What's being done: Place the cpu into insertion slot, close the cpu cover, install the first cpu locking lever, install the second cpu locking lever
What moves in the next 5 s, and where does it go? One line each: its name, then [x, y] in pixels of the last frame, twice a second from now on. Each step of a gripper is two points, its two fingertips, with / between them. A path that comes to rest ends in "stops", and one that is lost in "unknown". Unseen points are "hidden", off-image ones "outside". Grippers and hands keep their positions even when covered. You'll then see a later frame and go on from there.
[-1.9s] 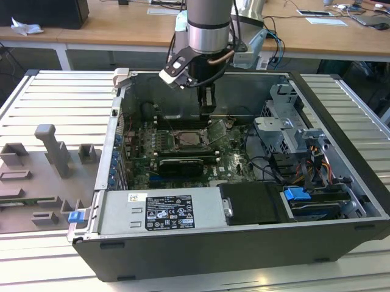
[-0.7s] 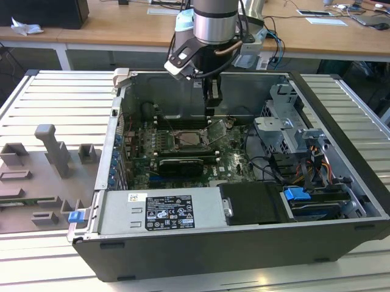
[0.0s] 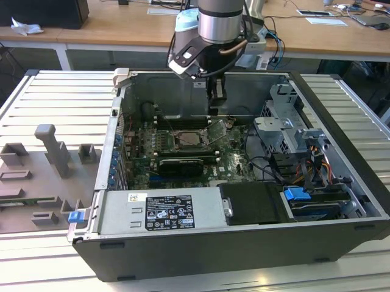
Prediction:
gripper: [213, 115]/[213, 115] [219, 115]/[218, 115] [221, 117]/[221, 117] [223, 121]/[223, 120] [226, 122]/[226, 122] [228, 122]/[228, 122] [230, 124]/[230, 124] stops

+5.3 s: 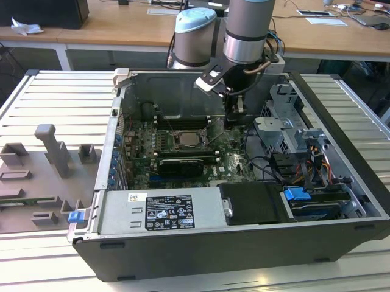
metal CPU socket cover: [214, 131] [212, 130] [210, 129] [209, 129] [208, 129] stops
gripper: [228, 126]/[228, 126] [225, 126]/[225, 126] [223, 126]/[223, 126] [220, 127]/[220, 126] [219, 127]/[219, 126] stops

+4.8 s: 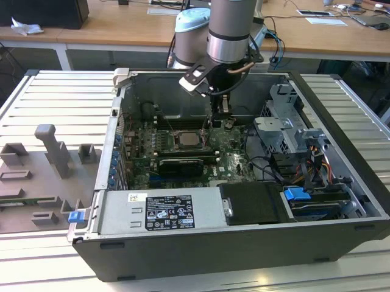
metal CPU socket cover: [205, 128] [205, 128] [205, 128] [204, 128] [204, 128] [204, 128] [202, 130] [193, 136] [190, 139] stops
gripper: [216, 127]/[216, 127] [215, 127]/[215, 127] [215, 127]/[215, 127] [214, 127]/[214, 127] [214, 127]/[214, 127] [213, 127]/[213, 127] [212, 127]/[212, 127] [211, 127]/[211, 127] [210, 127]/[210, 127] [208, 127]/[208, 127] [199, 131]/[199, 131]

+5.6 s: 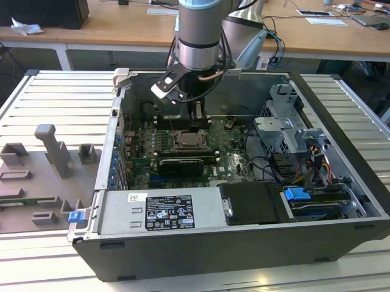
gripper: [193, 132]/[193, 132] [191, 132]/[191, 132] [190, 133]/[190, 133] [189, 133]/[189, 132] [189, 132]/[189, 132] [190, 124]/[190, 124] [190, 119]/[190, 119] [190, 119]/[190, 119] [190, 121]/[190, 121] stops

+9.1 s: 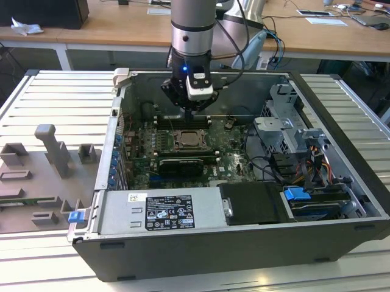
gripper: [189, 121]/[189, 121] [189, 120]/[189, 120] [189, 120]/[188, 120] [188, 119]/[188, 119] [188, 119]/[188, 119] [188, 119]/[188, 119] [183, 119]/[182, 119] [179, 119]/[178, 120] [168, 120]/[168, 120] [164, 120]/[164, 120] [163, 119]/[163, 119]

